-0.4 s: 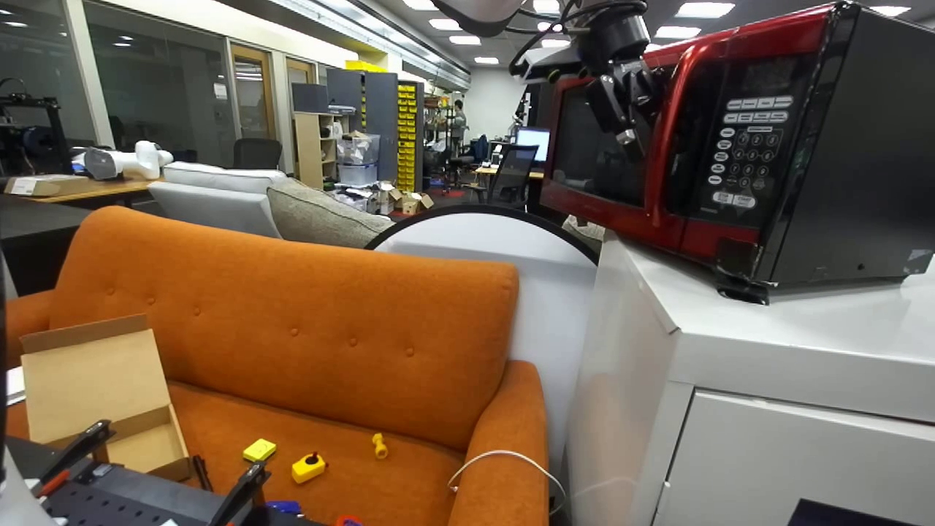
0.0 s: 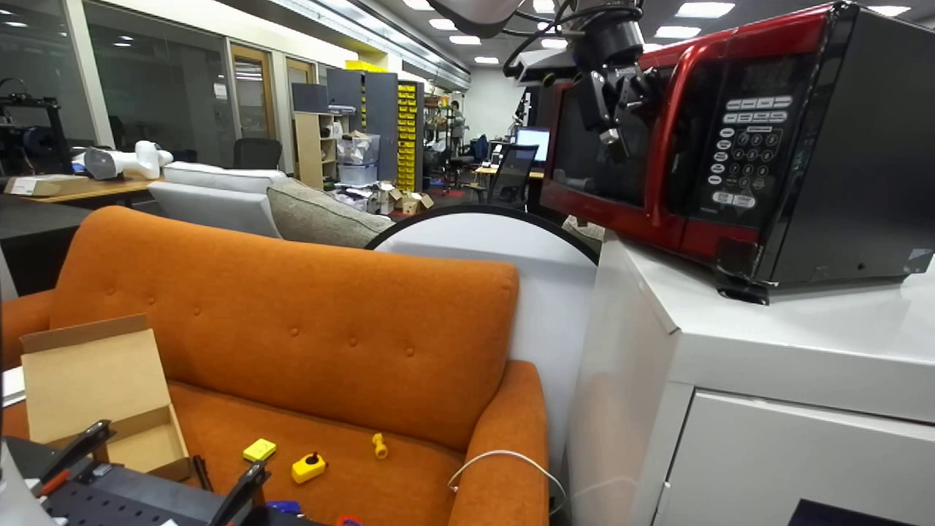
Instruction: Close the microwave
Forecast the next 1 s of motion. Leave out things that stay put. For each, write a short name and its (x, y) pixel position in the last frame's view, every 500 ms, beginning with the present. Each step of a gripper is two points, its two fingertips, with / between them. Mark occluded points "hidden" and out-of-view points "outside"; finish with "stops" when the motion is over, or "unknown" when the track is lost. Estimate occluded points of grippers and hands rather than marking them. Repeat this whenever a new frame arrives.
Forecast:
black robot gripper: (619, 158)/(656, 145) (615, 156)/(652, 143) (573, 136)/(609, 126)

